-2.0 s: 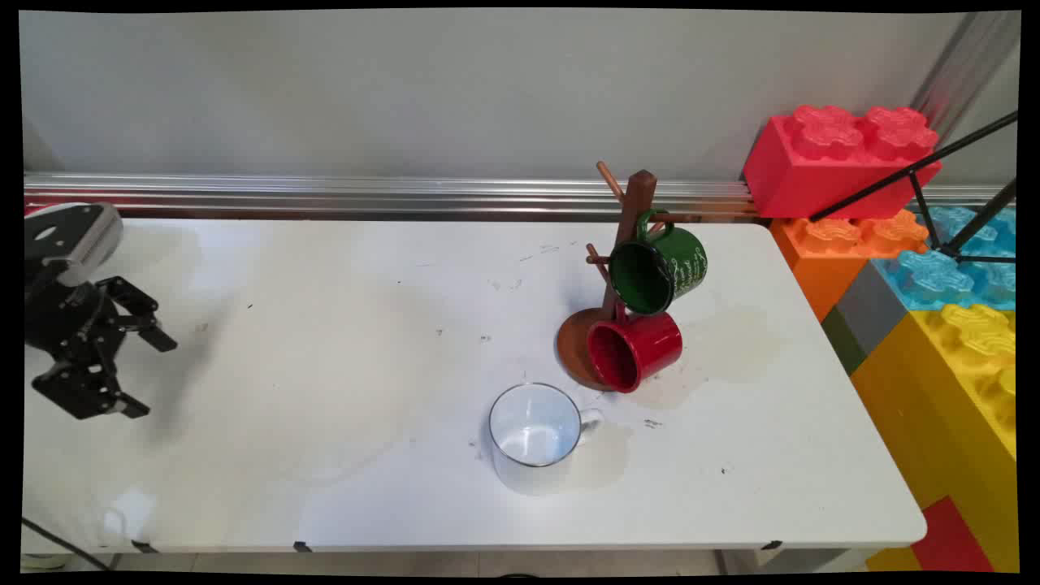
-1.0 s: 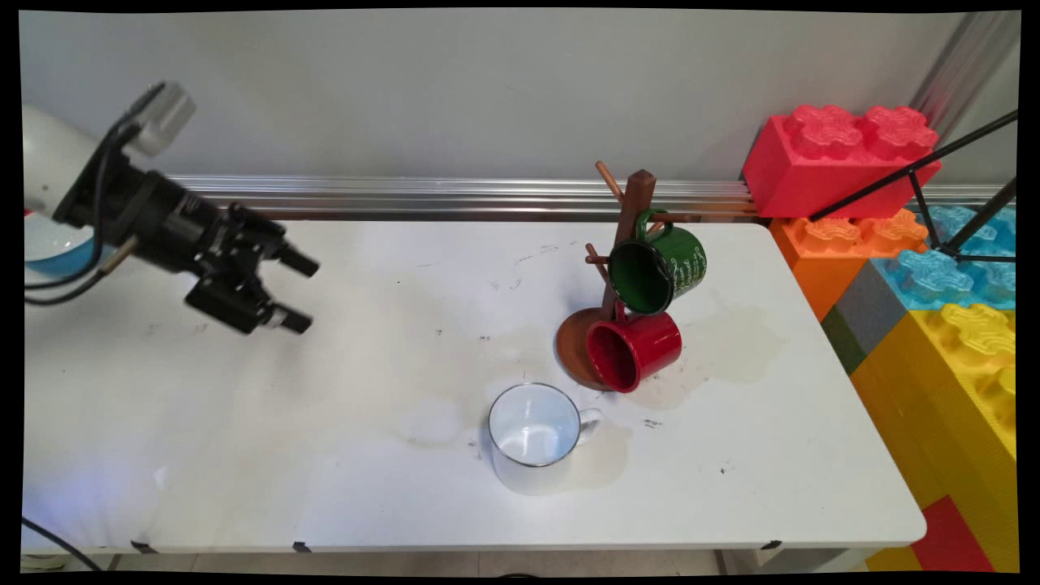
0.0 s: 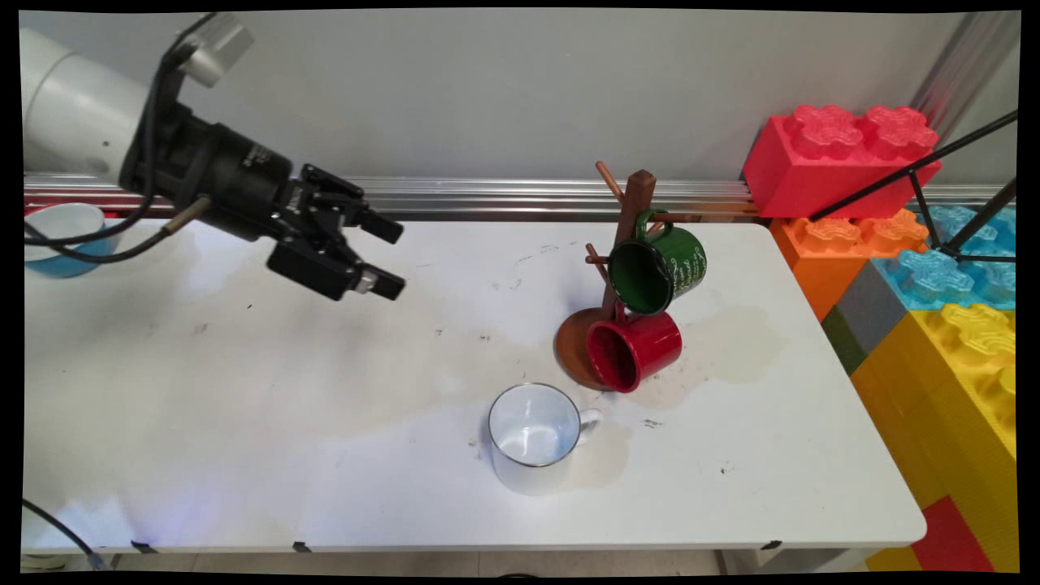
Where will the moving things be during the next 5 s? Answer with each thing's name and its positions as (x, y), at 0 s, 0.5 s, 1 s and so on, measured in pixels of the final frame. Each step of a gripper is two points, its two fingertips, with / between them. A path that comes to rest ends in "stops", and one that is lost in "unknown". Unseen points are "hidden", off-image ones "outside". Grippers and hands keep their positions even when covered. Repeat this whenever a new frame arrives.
black two-finger gripper: (398, 232)/(400, 289) (451, 236)/(478, 288) (509, 246)/(555, 294) (556, 252)/(608, 295) (597, 258)/(654, 294) (628, 260)/(686, 292) (647, 262)/(711, 290) (657, 261)/(723, 287) (662, 260)/(728, 284) (666, 261)/(726, 281) (681, 265)/(705, 274)

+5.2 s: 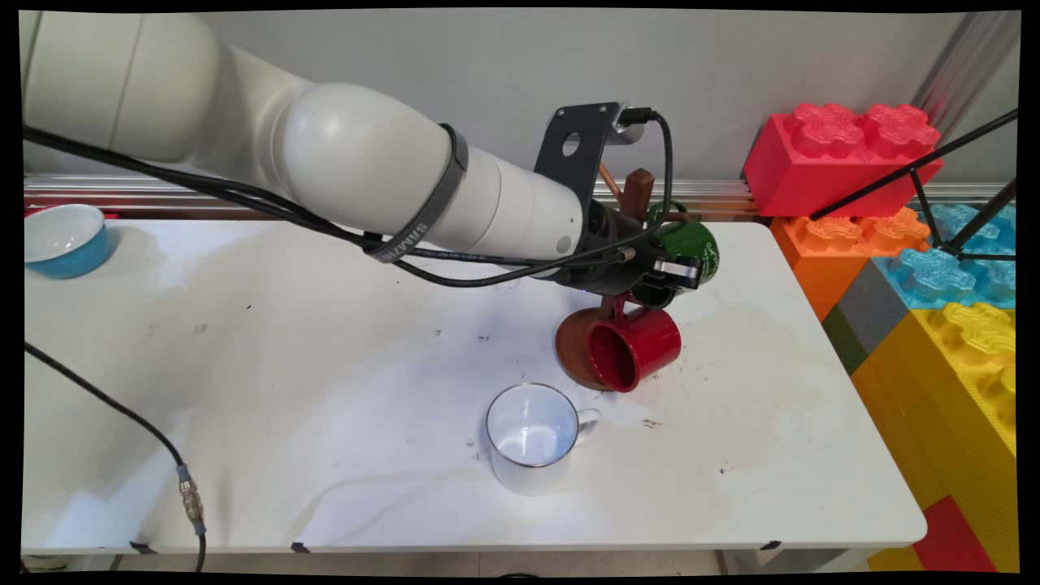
green mug with white lettering: (671, 260) (665, 263) (670, 263) (688, 272) (704, 281) (655, 290) (549, 298) (458, 302) (416, 299) (416, 292) (435, 296)
black two-finger gripper: (687, 267)/(697, 271) (680, 268)/(689, 273) (683, 264)/(693, 267) (700, 267)/(710, 269) (715, 273)/(726, 275) (659, 285)/(667, 290) (547, 298)/(552, 305) (452, 307)/(453, 316) (408, 307)/(406, 317) (409, 303)/(406, 313) (427, 305)/(423, 315)

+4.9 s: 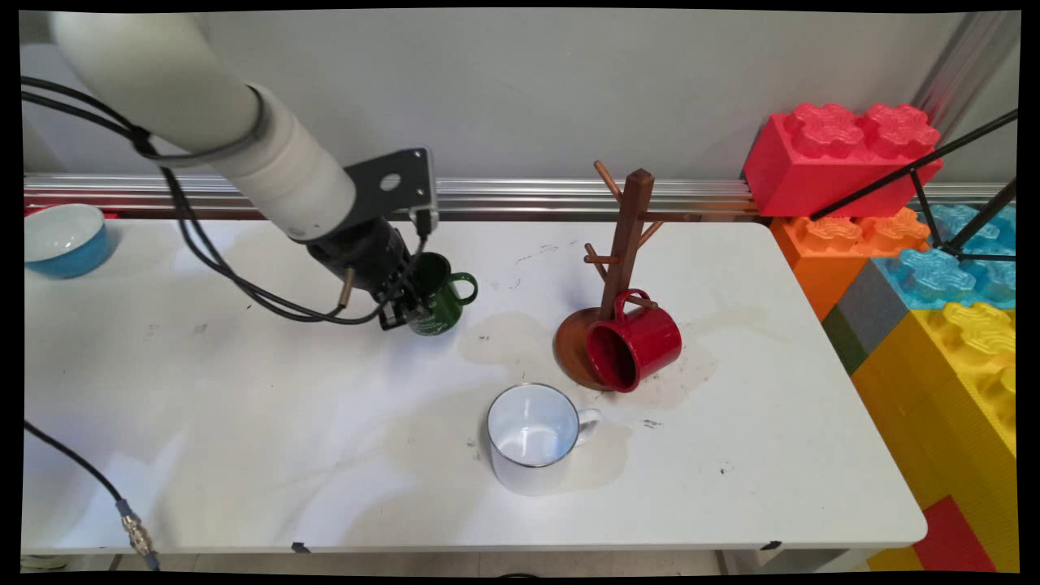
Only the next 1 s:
green mug with white lettering: (431, 294) (446, 300) (453, 308)
black two-finger gripper: (422, 304)/(419, 314) (438, 308)/(435, 318) (446, 314)/(441, 324)

